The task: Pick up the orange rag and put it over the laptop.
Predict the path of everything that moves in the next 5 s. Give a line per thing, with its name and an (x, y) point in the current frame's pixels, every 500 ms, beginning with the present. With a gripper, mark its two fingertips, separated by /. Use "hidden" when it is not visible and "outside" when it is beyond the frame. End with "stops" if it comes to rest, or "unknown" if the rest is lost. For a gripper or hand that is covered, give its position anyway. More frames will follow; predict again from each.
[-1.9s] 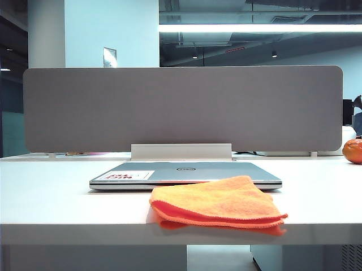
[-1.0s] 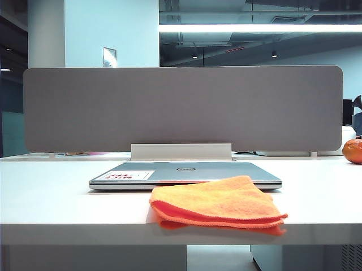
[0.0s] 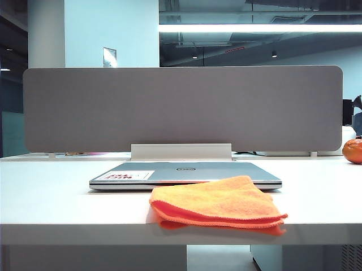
robot's left gripper: outside outside outside outside (6, 79)/(8, 78) (57, 114)/(58, 112) (105, 142)/(107, 141) (141, 147)/(142, 146) (126, 179)/(146, 165) (140, 193)/(160, 179) (147, 199)/(167, 185)

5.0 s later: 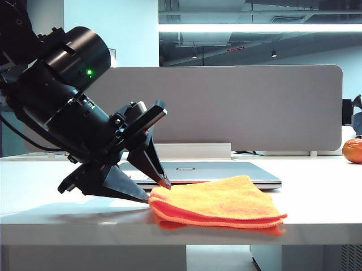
orange rag: (217, 204) (217, 204) (217, 204) (218, 204) (219, 204) (224, 159) (191, 155) (177, 161) (172, 164) stops
robot's left gripper: (147, 199)/(167, 185) (146, 197)/(166, 184) (145, 196)/(164, 184) (154, 204)/(173, 192) (166, 196)/(168, 195) (206, 119)/(208, 117) (171, 115)/(173, 113) (154, 146)/(155, 146) (134, 153)/(157, 146) (111, 137)/(143, 130) (101, 90)/(102, 90)

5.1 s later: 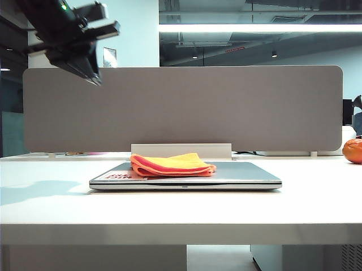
robot's left gripper: (94, 82)/(96, 81) (55, 86)/(57, 85) (2, 63)/(5, 62) outside outside outside outside outside stops

